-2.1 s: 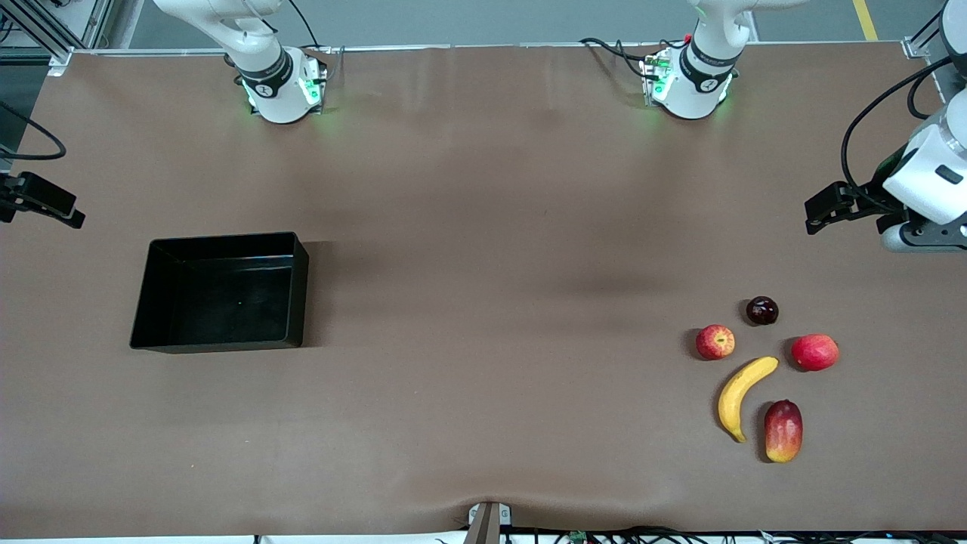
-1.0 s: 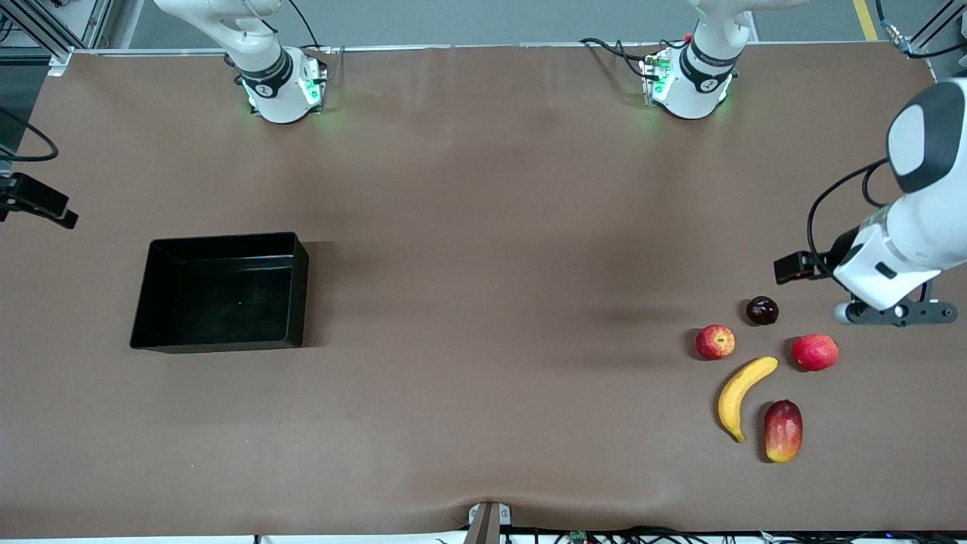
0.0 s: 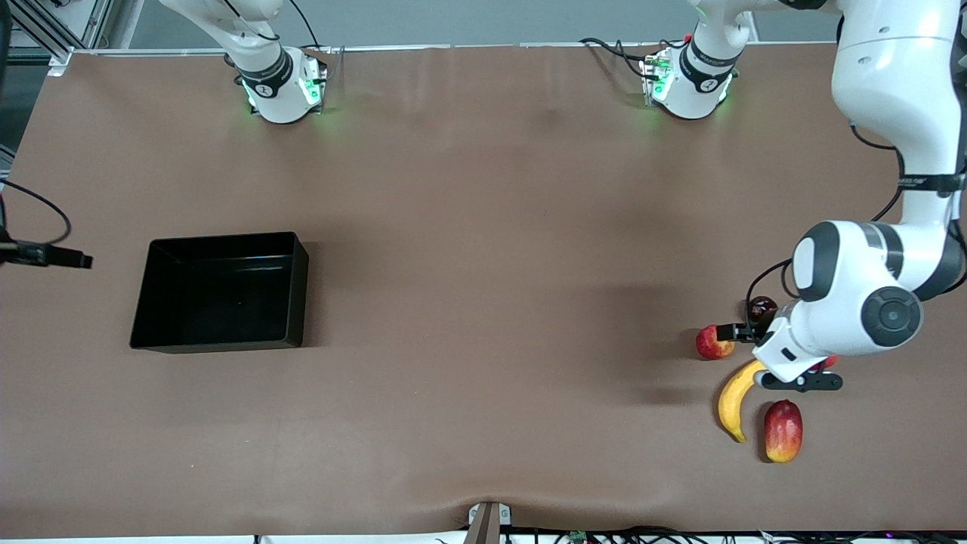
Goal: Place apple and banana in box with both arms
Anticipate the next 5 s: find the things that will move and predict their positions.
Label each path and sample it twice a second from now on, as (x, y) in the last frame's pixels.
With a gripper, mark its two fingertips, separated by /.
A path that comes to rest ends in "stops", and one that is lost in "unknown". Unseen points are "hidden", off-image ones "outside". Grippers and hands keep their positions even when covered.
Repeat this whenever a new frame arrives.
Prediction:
black box: (221, 292) (221, 292) (221, 292) (220, 289) (260, 281) (370, 281) (468, 280) (505, 286) (512, 290) stops
red-yellow apple: (715, 342) (715, 342) (716, 342) (718, 344) (724, 341) (737, 322) (704, 305) (676, 298) (668, 295) hidden hidden
robot's left gripper: (722, 336)/(768, 336) (705, 341)/(747, 341) (700, 344)/(738, 344) (702, 347)/(730, 348) (708, 348)/(738, 349) (723, 324)/(757, 324) (687, 311)/(722, 307) (655, 302)/(689, 298) (631, 308)/(663, 304) (575, 297)/(606, 295) (541, 282)/(570, 282)
robot's right gripper: (36, 256)/(87, 262) (98, 293)/(141, 296) (137, 302)/(156, 302) (145, 294)/(147, 294) (179, 284)/(181, 284) (291, 285)/(293, 285) (398, 282)/(400, 282) (437, 287)/(444, 288) (378, 289)/(417, 299) (248, 278)/(301, 298) (66, 238)/(125, 258)

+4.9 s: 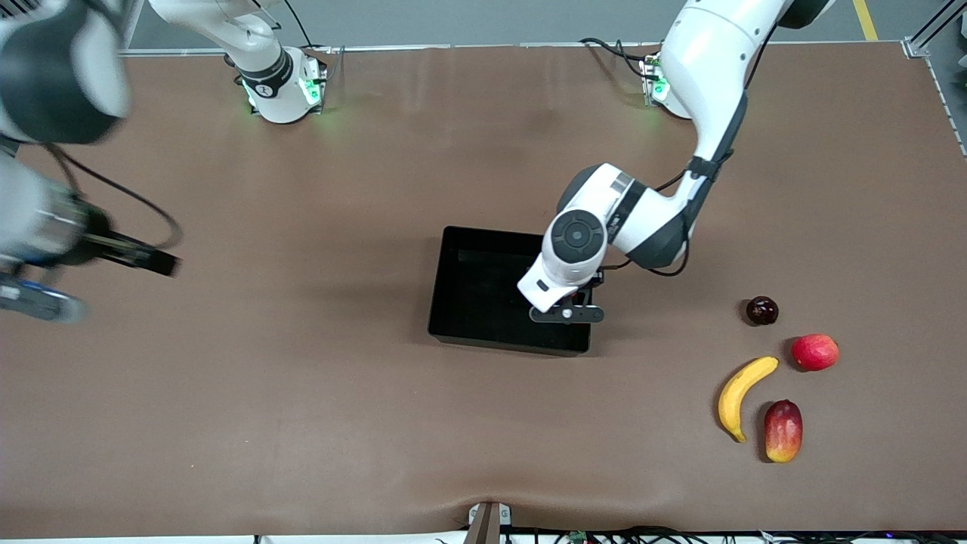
yellow banana: (740, 394) (740, 394) (740, 394) (740, 394) (740, 394) (740, 394) (740, 394) (740, 394) (738, 400) (684, 388) (608, 354)
robot's left gripper: (545, 284)/(575, 284) (536, 283)/(563, 284) (529, 281)/(560, 282) (534, 297)/(578, 297) (634, 324)/(681, 327) (692, 340)/(736, 355) (717, 353)/(758, 374) (730, 362)/(767, 384) (732, 374)/(746, 384) (680, 362)/(694, 374) (591, 324)/(607, 333)
robot's right gripper: (114, 248)/(172, 268) (7, 202)/(66, 214) (6, 185)/(67, 195) (8, 186)/(68, 196) (8, 185)/(69, 194) (13, 183)/(73, 192) (7, 181)/(68, 192) stops

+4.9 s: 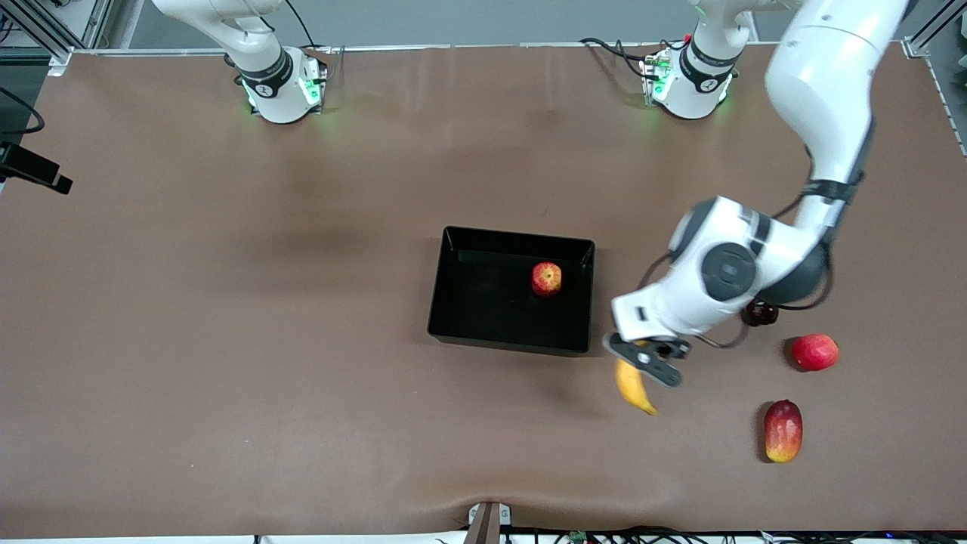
yellow banana: (635, 369) (539, 315) (502, 298) stops
robot's left gripper: (622, 336)/(638, 347) (525, 287)/(541, 294) (490, 272)/(504, 279) (484, 277)/(498, 285) (486, 288)/(509, 300) (500, 308)/(542, 323) (603, 354)/(656, 359) (722, 350)/(781, 344) (807, 281)/(876, 278) (825, 208)/(894, 203) (818, 205)/(885, 202)

